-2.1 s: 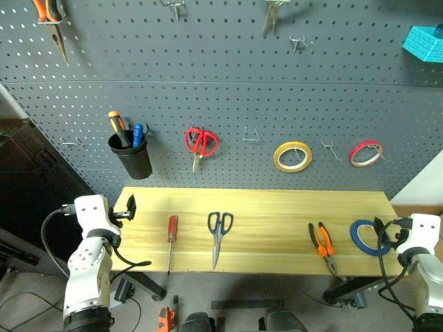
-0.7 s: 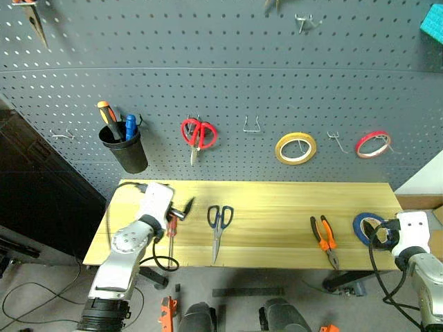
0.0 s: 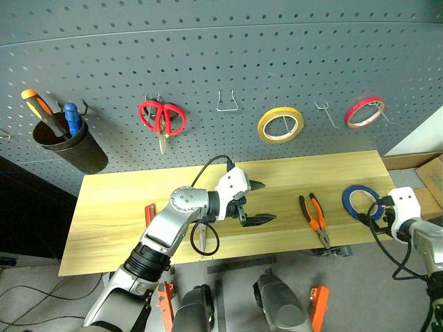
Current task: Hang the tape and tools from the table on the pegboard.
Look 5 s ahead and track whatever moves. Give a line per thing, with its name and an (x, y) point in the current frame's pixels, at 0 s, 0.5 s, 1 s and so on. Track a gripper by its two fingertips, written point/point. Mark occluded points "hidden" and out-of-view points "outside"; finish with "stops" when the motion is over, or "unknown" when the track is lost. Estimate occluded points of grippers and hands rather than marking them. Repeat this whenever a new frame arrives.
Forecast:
blue tape roll: (363, 203) (367, 204) (366, 203) (368, 184) (368, 150) (362, 121) (351, 121) (347, 129) (343, 119) (339, 120) (336, 120)
orange and black pliers: (316, 220) (319, 220) (320, 221) (323, 221) (325, 220) (324, 219) (324, 219) (323, 219) (322, 216) (320, 215) (315, 208)
blue-handled scissors: (204, 224) (205, 223) (206, 221) (209, 218) (210, 216) (208, 216) (208, 216) (208, 216) (206, 216) stops
red-handled screwdriver: (152, 234) (154, 230) (155, 227) (158, 224) (159, 223) (157, 223) (157, 223) (156, 223) (154, 223) stops
left gripper: (265, 185)/(276, 216) (260, 189)/(271, 221) (257, 193)/(268, 226) (254, 190)/(265, 222) (255, 180)/(267, 212) (258, 167)/(273, 199) (258, 145)/(276, 176) (253, 160)/(267, 194) (251, 187)/(255, 223) (251, 187)/(255, 223) (242, 188)/(248, 223)
right gripper: (359, 216)/(383, 200) (344, 212)/(367, 196) (350, 208)/(361, 197) (345, 194)/(355, 186) (336, 167)/(347, 161) (330, 139)/(342, 132) (322, 145)/(338, 138) (324, 183)/(362, 176) (311, 213)/(339, 214) (311, 212)/(329, 210) (311, 207)/(321, 206)

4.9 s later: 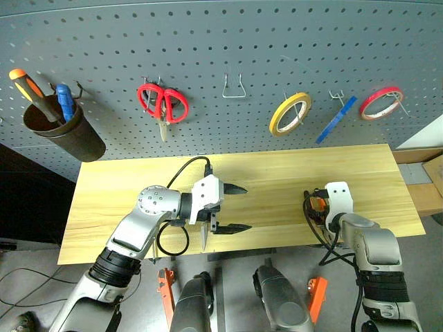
blue tape roll: (336, 120) (333, 119) (337, 116) (332, 116) (328, 115) (329, 115) (328, 117) (331, 118) (330, 119) (336, 126) (340, 127)
orange and black pliers: (319, 215) (300, 180) (267, 98) (246, 52) (227, 26) (227, 37) (225, 50) (226, 66) (230, 74) (243, 79) (246, 79)
left gripper: (248, 192)/(252, 227) (220, 176)/(232, 206) (197, 156)/(220, 179) (194, 144)/(220, 166) (192, 136)/(219, 157) (187, 130)/(215, 151) (184, 127)/(213, 148) (182, 125)/(211, 147) (181, 128)/(211, 147) (168, 186)/(197, 193) (193, 216)/(220, 222)
right gripper: (316, 214)/(325, 212) (294, 181)/(306, 178) (251, 102)/(282, 95) (227, 51)/(263, 42) (206, 17)/(245, 8) (206, 27)/(244, 19) (205, 43)/(241, 35) (210, 68)/(242, 57) (230, 111)/(267, 93) (232, 196)/(251, 172) (235, 225)/(251, 197)

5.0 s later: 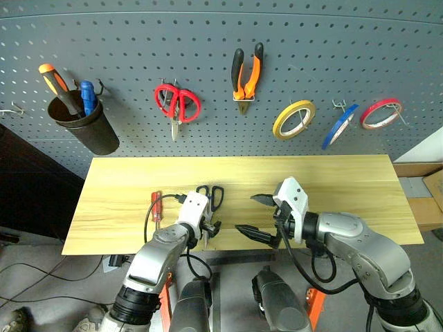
blue-handled scissors: (209, 212) (210, 213) (215, 199) (204, 149) (189, 121) (179, 118) (178, 122) (176, 127) (172, 124) (167, 126) (167, 124)
red-handled screwdriver: (156, 220) (157, 220) (157, 220) (157, 220) (157, 220) (157, 220) (157, 220) (155, 221) (154, 221) (150, 222) (147, 196)
left gripper: (193, 216)/(220, 222) (204, 214)/(216, 216) (208, 205)/(215, 207) (197, 157)/(205, 160) (186, 136)/(195, 139) (177, 134)/(187, 137) (176, 142)/(189, 145) (172, 158)/(195, 163) (141, 196)/(166, 199) (145, 207)/(155, 209) (146, 185)/(155, 185)
right gripper: (235, 225)/(251, 197) (239, 225)/(255, 197) (248, 215)/(265, 190) (251, 210)/(267, 177) (253, 202)/(269, 168) (255, 194)/(272, 159) (254, 189)/(272, 155) (251, 183)/(271, 149) (244, 193)/(266, 174) (238, 199)/(260, 179) (234, 196)/(251, 166)

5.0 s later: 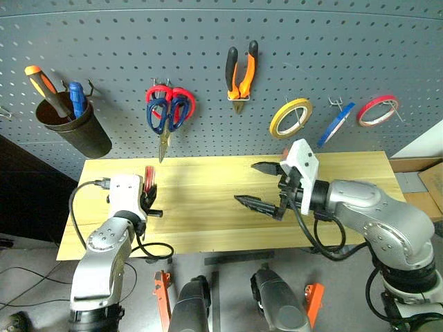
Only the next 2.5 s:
blue tape roll: (336, 124) (346, 129) (343, 129) (339, 130) stops
orange and black pliers: (241, 77) (253, 80) (251, 81) (250, 84) stops
blue-handled scissors: (167, 124) (182, 121) (180, 122) (182, 124) (181, 125) (186, 125)
red-handled screwdriver: (147, 196) (99, 77) (81, 58) (66, 48) (63, 59) (104, 107)
left gripper: (146, 185)/(155, 185) (87, 66)/(108, 68) (69, 48)/(93, 49) (53, 40)/(76, 40) (38, 39)/(68, 38) (29, 38)/(86, 36)
right gripper: (234, 196)/(251, 166) (232, 174)/(246, 134) (233, 167)/(246, 127) (234, 163)/(246, 122) (235, 160)/(247, 119) (237, 161)/(250, 120)

